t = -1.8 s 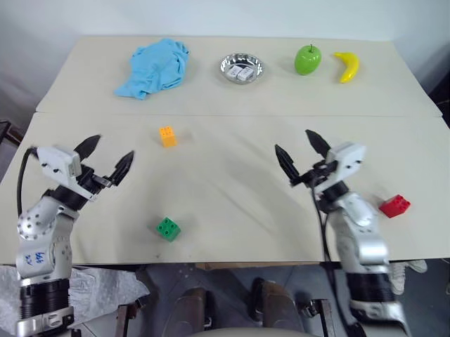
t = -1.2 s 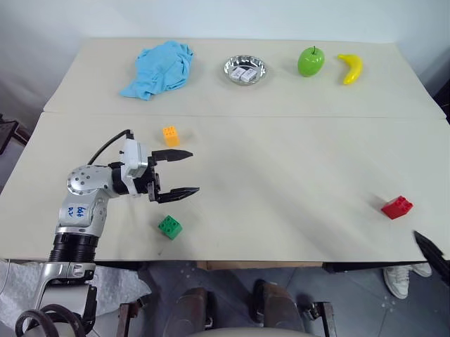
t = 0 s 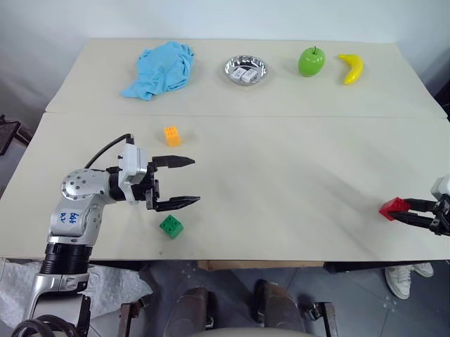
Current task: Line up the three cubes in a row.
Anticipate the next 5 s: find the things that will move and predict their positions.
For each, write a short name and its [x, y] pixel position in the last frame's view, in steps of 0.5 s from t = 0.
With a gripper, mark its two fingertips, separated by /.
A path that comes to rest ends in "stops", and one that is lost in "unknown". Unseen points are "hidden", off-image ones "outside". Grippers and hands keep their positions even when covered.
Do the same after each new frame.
red toy brick: [394, 209] [350, 193] [294, 181] [272, 176] [273, 176] [276, 176] [282, 177] [281, 177] stops
green toy brick: [172, 227] [169, 228] [167, 230] [167, 230] [168, 228] [170, 227] [183, 188] [238, 175] [233, 174] [227, 173] [223, 172]
left gripper: [195, 161]/[201, 198] [185, 166]/[193, 200] [173, 169]/[184, 201] [135, 192]/[150, 219] [98, 223]/[115, 248] [162, 216]/[179, 245] [181, 179]/[192, 199] [241, 166]/[247, 183] [236, 166]/[240, 182] [231, 161]/[234, 182] [174, 158]/[186, 184]
right gripper: [388, 213]/[397, 201] [346, 202]/[349, 183] [294, 195]/[291, 170] [281, 209]/[277, 177] [290, 232]/[286, 194] [298, 243]/[292, 206] [298, 240]/[300, 204] [297, 215]/[312, 184] [293, 221]/[307, 189] [290, 224]/[303, 192] [285, 209]/[299, 178]

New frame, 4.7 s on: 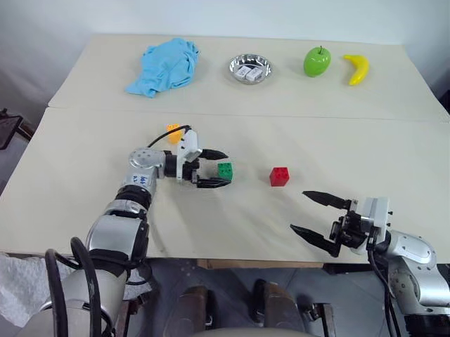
orange toy brick: [175, 133] [172, 135] [179, 133] [174, 135] [182, 133] [187, 134] [181, 164] [198, 171] [185, 169] [179, 172] [176, 173]
left gripper: [229, 157]/[231, 182] [136, 159]/[155, 185] [97, 178]/[128, 189] [154, 137]/[188, 138] [165, 132]/[198, 135] [178, 132]/[194, 133] [183, 158]/[188, 173] [199, 164]/[202, 180] [187, 163]/[190, 178] [179, 165]/[183, 185] [157, 166]/[163, 195]
right gripper: [290, 225]/[302, 192] [282, 199]/[297, 168] [272, 190]/[288, 158] [276, 200]/[292, 170] [274, 201]/[291, 171] [272, 203]/[289, 173] [283, 209]/[298, 180] [285, 220]/[300, 189] [295, 220]/[309, 189] [294, 219]/[309, 188] [299, 215]/[311, 184]

